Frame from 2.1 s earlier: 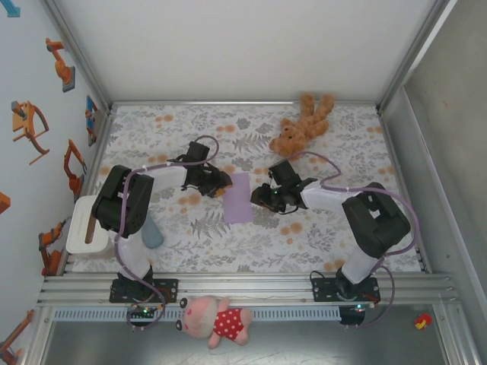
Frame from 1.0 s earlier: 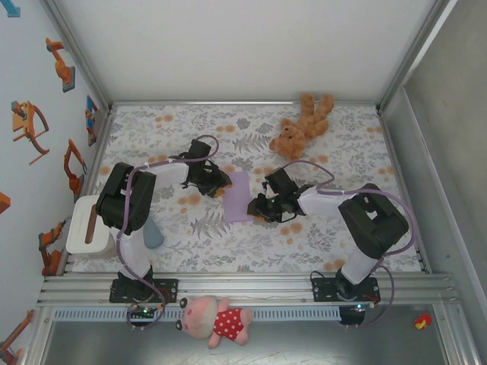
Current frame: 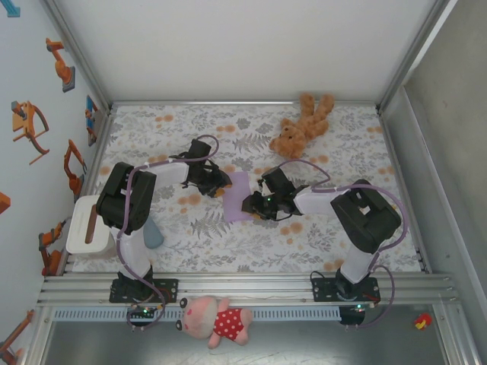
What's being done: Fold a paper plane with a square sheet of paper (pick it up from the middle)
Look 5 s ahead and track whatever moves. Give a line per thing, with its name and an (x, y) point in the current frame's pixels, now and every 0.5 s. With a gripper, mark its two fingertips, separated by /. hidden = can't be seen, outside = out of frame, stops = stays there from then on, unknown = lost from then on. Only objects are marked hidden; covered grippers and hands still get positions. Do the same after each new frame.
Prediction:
robot's right gripper: (242, 210)/(249, 213) (243, 209)/(249, 213) (246, 205)/(252, 208) (247, 211)/(250, 213) (250, 212)/(251, 212) (252, 214)/(253, 214) (246, 204)/(246, 205) (238, 205)/(238, 205) stops

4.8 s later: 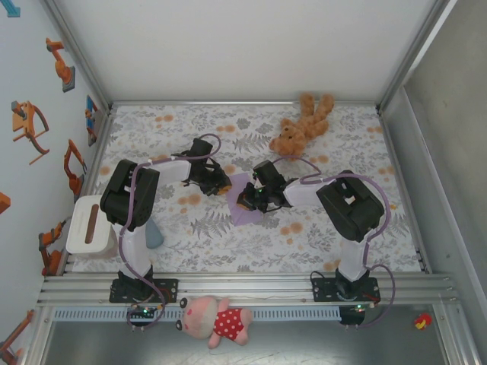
robot's left gripper: (228, 190)/(231, 188) (228, 190)/(231, 188) (228, 190)/(231, 188) (228, 190)/(231, 188) (228, 190)/(231, 188) (228, 190)/(231, 188) (219, 183)/(225, 178) (208, 188)/(214, 182) (227, 194)/(227, 194) (232, 198)/(232, 198) (232, 201)/(232, 201)

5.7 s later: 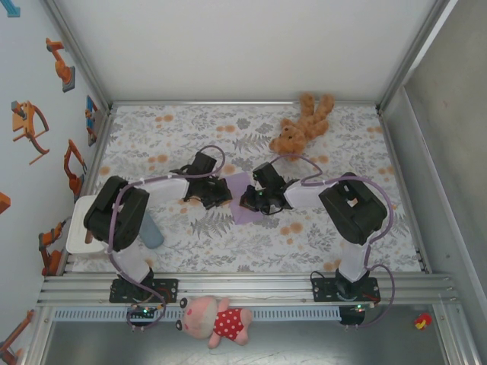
robot's left gripper: (231, 200)/(231, 200) (238, 213)/(238, 213) (240, 216)/(240, 216) (237, 221)/(237, 221) (230, 222)/(230, 222) (236, 214)/(236, 214) (236, 215)/(236, 215) (233, 215)/(234, 215) (235, 199)/(243, 195) (231, 203)/(239, 199) (232, 202)/(237, 198)
robot's right gripper: (242, 205)/(242, 205) (241, 205)/(241, 205) (241, 205)/(241, 205) (241, 205)/(242, 205) (241, 205)/(241, 205) (240, 204)/(240, 204) (246, 200)/(246, 200) (261, 185)/(261, 185) (260, 193)/(265, 197) (247, 199)/(253, 203) (244, 197)/(249, 201)

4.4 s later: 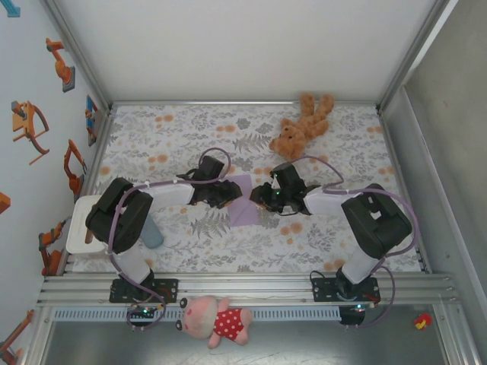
purple paper: (241, 201) (241, 200) (242, 199) (241, 199) (241, 199) (240, 194) (223, 155) (221, 155) (221, 154) (216, 161) (204, 172)
robot's left gripper: (233, 200)/(241, 196) (232, 202)/(238, 198) (232, 202)/(236, 199) (232, 202)/(236, 199) (232, 202)/(236, 199) (218, 188)/(228, 180) (200, 181)/(211, 167) (211, 172)/(217, 160) (215, 167)/(217, 162) (214, 168)/(215, 167) (199, 167)/(201, 167)
robot's right gripper: (250, 198)/(256, 202) (245, 199)/(250, 203) (246, 199)/(251, 202) (244, 198)/(248, 201) (242, 200)/(245, 201) (241, 196)/(242, 196) (230, 156)/(230, 156) (227, 153)/(227, 153) (227, 153)/(227, 154) (237, 157)/(239, 160) (277, 160)/(282, 162)

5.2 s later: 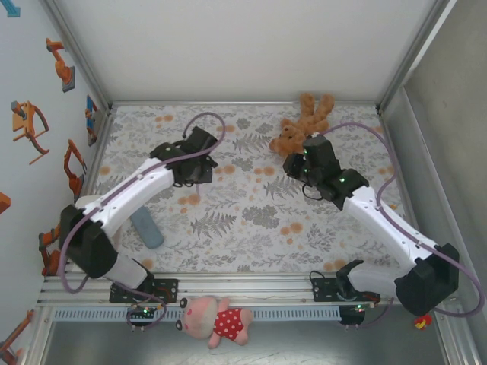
purple paper: (198, 176) (217, 189) (218, 194) (219, 194) (220, 194) (228, 195) (234, 195) stops
robot's left gripper: (198, 173)/(200, 173) (222, 187)/(225, 188) (223, 190)/(242, 189) (176, 196)/(198, 185) (176, 202)/(196, 188) (195, 206)/(210, 195) (211, 217)/(218, 211) (218, 215)/(225, 209) (223, 206)/(227, 201) (222, 202)/(225, 199) (224, 200)/(224, 200)
robot's right gripper: (288, 162)/(293, 164) (311, 171)/(316, 174) (302, 175)/(312, 180) (237, 181)/(242, 182) (222, 192)/(225, 193) (239, 196)/(242, 197) (238, 196)/(240, 197) (238, 196)/(240, 196) (238, 196)/(240, 196) (238, 196)/(241, 196) (236, 188)/(246, 190)

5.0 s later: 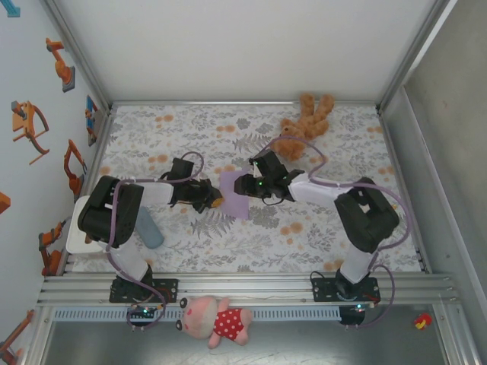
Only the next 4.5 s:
robot's left gripper: (224, 200)/(224, 200) (226, 196)/(226, 196) (225, 198)/(225, 198) (225, 198)/(225, 198) (218, 198)/(222, 193) (217, 189)/(221, 185) (219, 195)/(222, 192) (221, 196)/(223, 194) (224, 190)/(227, 188) (226, 191)/(228, 191)
robot's right gripper: (236, 188)/(246, 190) (232, 196)/(250, 187) (226, 220)/(236, 205) (227, 207)/(234, 198) (228, 208)/(228, 208) (224, 218)/(224, 218) (225, 214)/(225, 214) (231, 212)/(231, 212) (234, 209)/(235, 209) (235, 209)/(235, 209)

